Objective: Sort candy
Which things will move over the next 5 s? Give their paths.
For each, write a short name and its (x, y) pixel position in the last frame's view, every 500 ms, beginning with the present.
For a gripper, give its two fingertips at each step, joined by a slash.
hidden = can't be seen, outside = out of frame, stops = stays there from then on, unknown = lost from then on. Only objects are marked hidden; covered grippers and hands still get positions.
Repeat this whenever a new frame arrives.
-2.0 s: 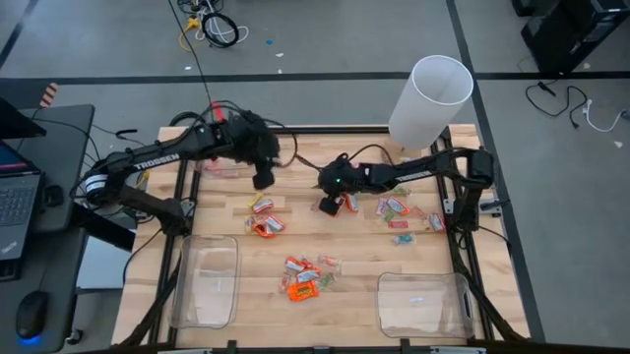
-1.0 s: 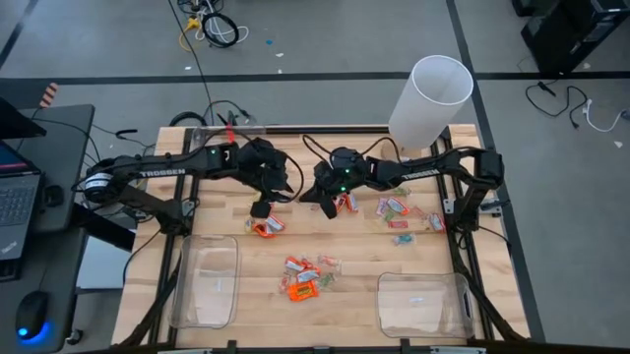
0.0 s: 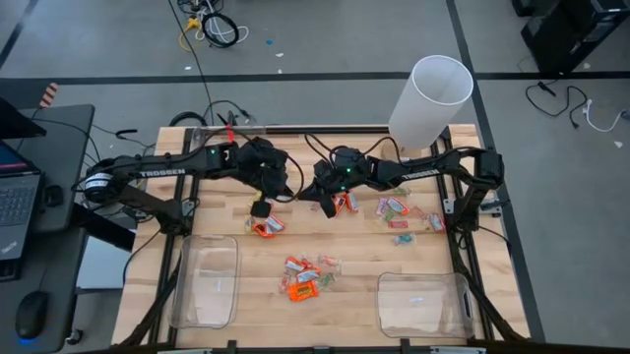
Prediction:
robot's left gripper: (293, 195)/(293, 195) (282, 187)/(282, 187) (268, 171)/(268, 171) (250, 151)/(250, 151) (232, 135)/(232, 135) (216, 134)/(216, 134) (214, 136)/(214, 136) (222, 150)/(222, 150) (219, 157)/(219, 157) stops
robot's right gripper: (297, 198)/(297, 198) (299, 196)/(299, 194) (300, 191)/(300, 189) (300, 190)/(301, 188) (300, 189)/(301, 186) stops

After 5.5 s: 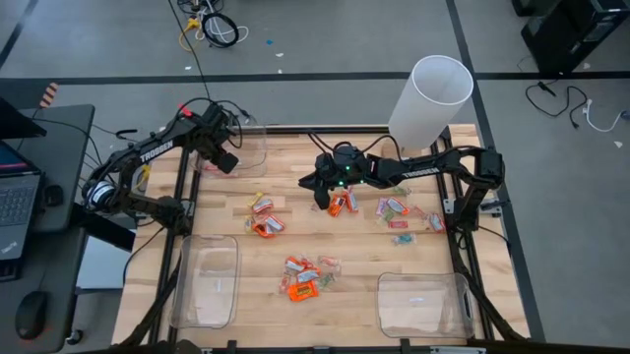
robot's left gripper: (217, 156)/(220, 159) (218, 151)/(221, 154) (217, 151)/(222, 155) (221, 141)/(226, 144) (241, 138)/(245, 142) (250, 141)/(254, 146) (255, 148)/(258, 154) (260, 156)/(262, 163) (263, 163)/(264, 170) stops
robot's right gripper: (299, 185)/(300, 183) (299, 185)/(300, 183) (299, 185)/(300, 183) (302, 188)/(303, 185) (323, 176)/(325, 174) (340, 182)/(342, 180) (346, 187)/(347, 185) (352, 187)/(353, 182) stops

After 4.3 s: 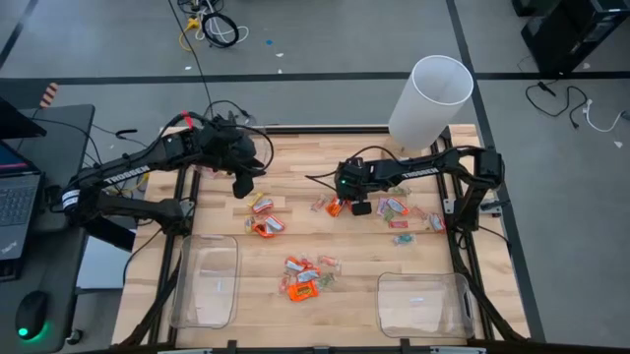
robot's left gripper: (264, 166)/(265, 173) (265, 168)/(266, 175) (265, 168)/(266, 174) (267, 165)/(269, 172) (271, 165)/(273, 172) (281, 187)/(279, 195) (292, 198)/(289, 207) (297, 196)/(295, 205) (301, 205)/(297, 213) stops
robot's right gripper: (350, 192)/(349, 185) (351, 190)/(351, 183) (352, 190)/(352, 188) (349, 191)/(349, 191) (336, 188)/(336, 188) (310, 208)/(310, 208) (307, 215)/(307, 215) (308, 214)/(308, 214) (308, 214)/(308, 214) (308, 208)/(308, 208) (308, 208)/(308, 208)

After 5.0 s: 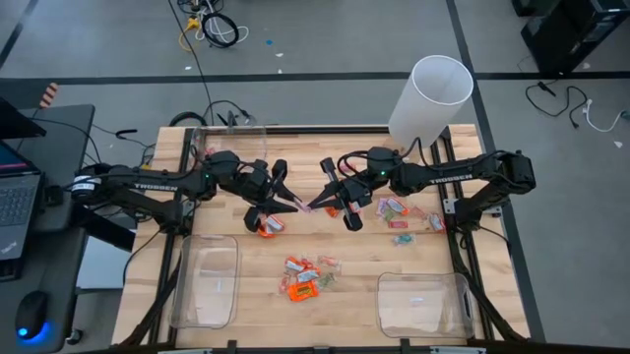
pink wrapped candy: (304, 206) (304, 206) (302, 204) (282, 178) (260, 159) hidden hidden hidden hidden hidden hidden
robot's left gripper: (301, 202)/(297, 210) (299, 205)/(299, 206) (296, 203)/(296, 203) (273, 183)/(273, 183) (256, 156)/(256, 156) (234, 162)/(234, 162) (225, 169)/(225, 169) (229, 162)/(229, 162) stops
robot's right gripper: (308, 208)/(308, 208) (306, 204)/(305, 204) (303, 195)/(302, 190) (309, 200)/(308, 197) stops

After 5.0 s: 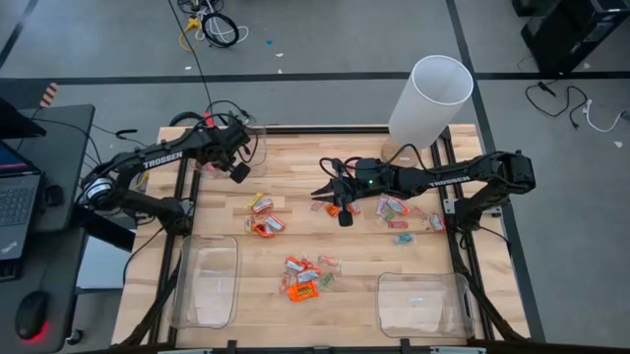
robot's left gripper: (227, 162)/(227, 162) (225, 164)/(225, 164) (226, 165)/(226, 165) (226, 165)/(227, 165) (225, 164)/(227, 166) (227, 159)/(230, 162) (245, 142)/(248, 145) (262, 142)/(265, 146) (265, 144)/(268, 149) (268, 143)/(270, 147) (267, 148)/(270, 153)
robot's right gripper: (312, 199)/(312, 197) (312, 199)/(312, 197) (312, 199)/(312, 197) (312, 199)/(312, 197) (312, 199)/(312, 197) (312, 194)/(312, 192) (322, 170)/(324, 168) (331, 167)/(332, 166) (333, 165)/(334, 163) (330, 175)/(331, 173) (336, 176)/(338, 173)

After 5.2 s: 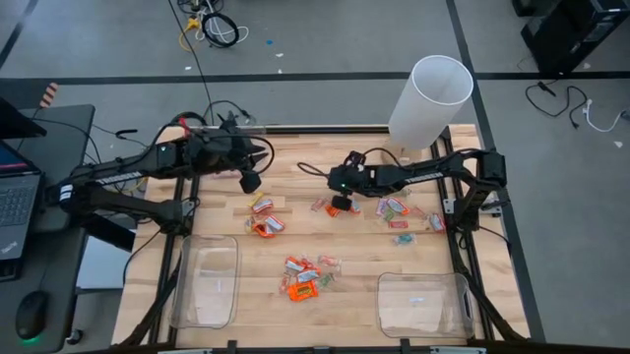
robot's left gripper: (264, 149)/(267, 154) (252, 149)/(254, 154) (250, 150)/(253, 155) (250, 150)/(252, 155) (250, 150)/(252, 155) (263, 157)/(265, 162) (282, 180)/(282, 185) (280, 192)/(279, 197) (279, 193)/(277, 199) (287, 190)/(284, 199) (298, 193)/(295, 202)
robot's right gripper: (336, 180)/(338, 174) (334, 183)/(337, 174) (337, 181)/(340, 172) (338, 180)/(341, 174) (338, 179)/(338, 179) (322, 181)/(322, 181) (298, 204)/(298, 204) (296, 210)/(296, 210) (300, 206)/(300, 205) (300, 211)/(300, 211) (299, 204)/(299, 204)

